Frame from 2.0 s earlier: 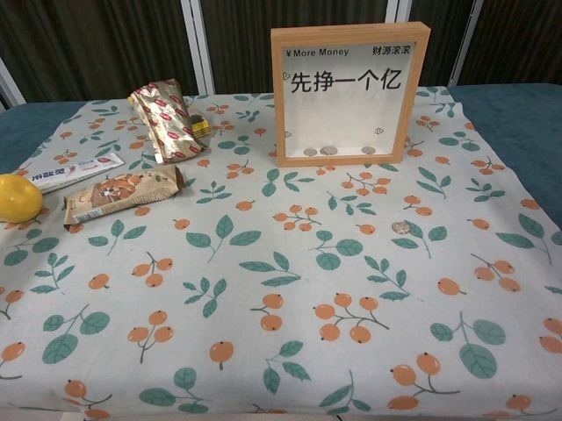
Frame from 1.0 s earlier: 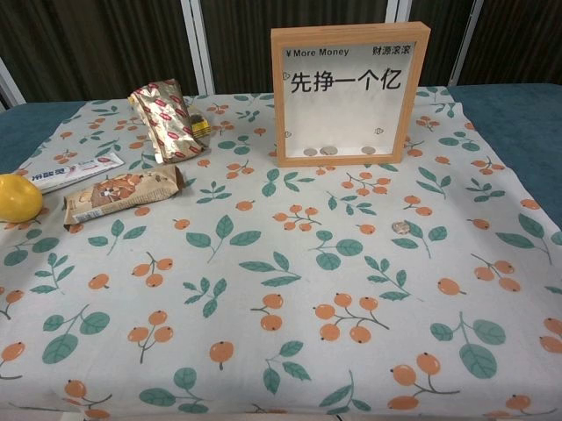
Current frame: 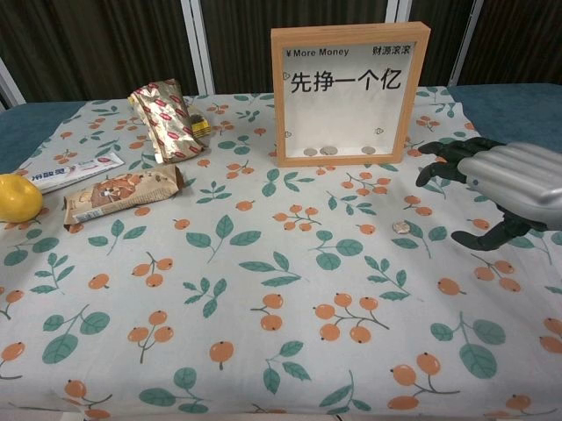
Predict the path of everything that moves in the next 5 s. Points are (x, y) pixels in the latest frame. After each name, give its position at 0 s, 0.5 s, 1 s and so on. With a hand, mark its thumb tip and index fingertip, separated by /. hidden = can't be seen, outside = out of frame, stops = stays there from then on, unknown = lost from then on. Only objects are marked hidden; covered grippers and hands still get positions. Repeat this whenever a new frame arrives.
silver coin: (400, 227) (400, 227) (400, 227) (400, 227) (401, 226) (405, 229) (408, 230) (411, 232) stops
right robot hand: (454, 235)/(419, 183) (428, 241)/(402, 203) (414, 247)/(393, 218) (414, 246)/(396, 221) (414, 245)/(399, 226) (415, 244)/(403, 230) (417, 245)/(405, 231) (416, 242)/(408, 233) (416, 237)/(410, 234) (416, 235)/(409, 231) (417, 233)/(410, 229)

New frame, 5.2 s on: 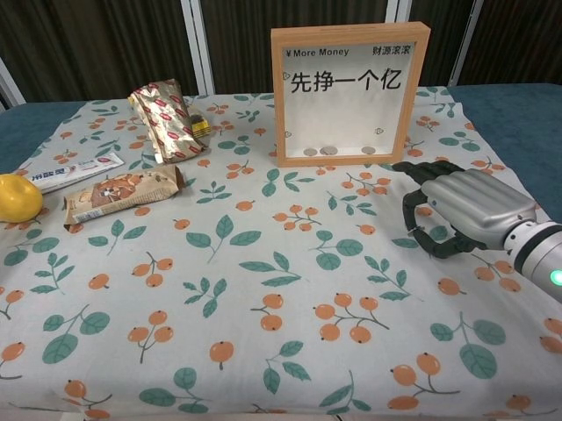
silver coin: (415, 229) (419, 212) (419, 120) hidden hidden hidden (343, 12) (346, 18) (351, 22) (350, 65) (348, 147)
right robot hand: (417, 232)/(412, 229) (419, 213)/(416, 211) (418, 122)/(415, 119) outside outside outside (344, 9)/(343, 7) (346, 15)/(345, 12) (350, 18)/(349, 15) (354, 16)/(351, 12) (358, 11)/(353, 3)

